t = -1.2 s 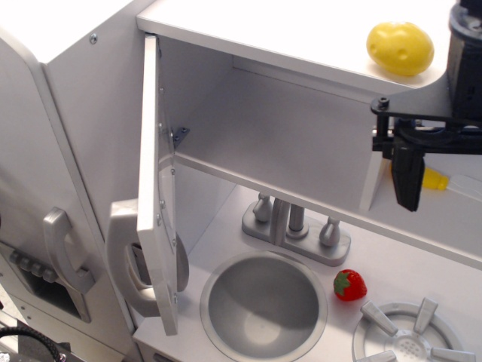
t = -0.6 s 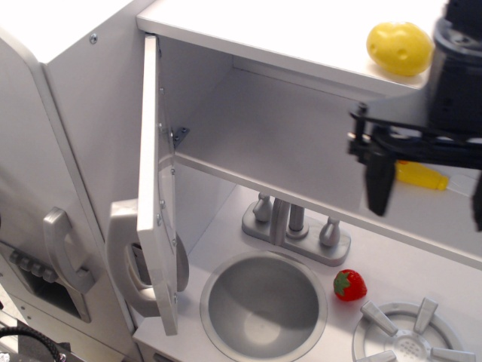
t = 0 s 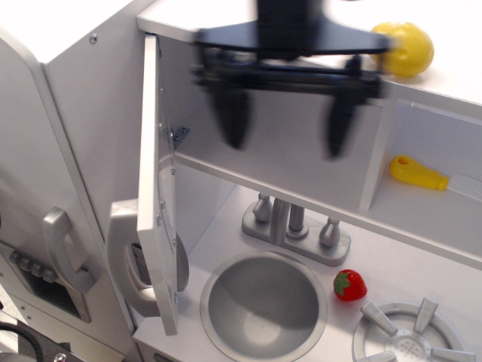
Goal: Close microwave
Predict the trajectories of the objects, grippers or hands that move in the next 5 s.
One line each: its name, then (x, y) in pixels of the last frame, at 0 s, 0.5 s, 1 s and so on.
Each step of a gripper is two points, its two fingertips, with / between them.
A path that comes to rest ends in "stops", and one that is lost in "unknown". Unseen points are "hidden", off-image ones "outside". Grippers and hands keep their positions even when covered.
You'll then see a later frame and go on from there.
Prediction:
white microwave door: (152, 192) (152, 192) (152, 192) (162, 191) (178, 190) (234, 167) (238, 163) (238, 163) (245, 156) (261, 139) (266, 128)
black gripper: (236, 148)/(335, 157) (144, 132)/(228, 138) (112, 132)/(191, 139) (126, 141)/(204, 148) (155, 155)/(233, 160) (252, 153)/(346, 155) (212, 193)/(302, 207) (174, 188)/(255, 204) (185, 156)/(258, 167) (225, 134)/(296, 142) (246, 124)/(316, 134)

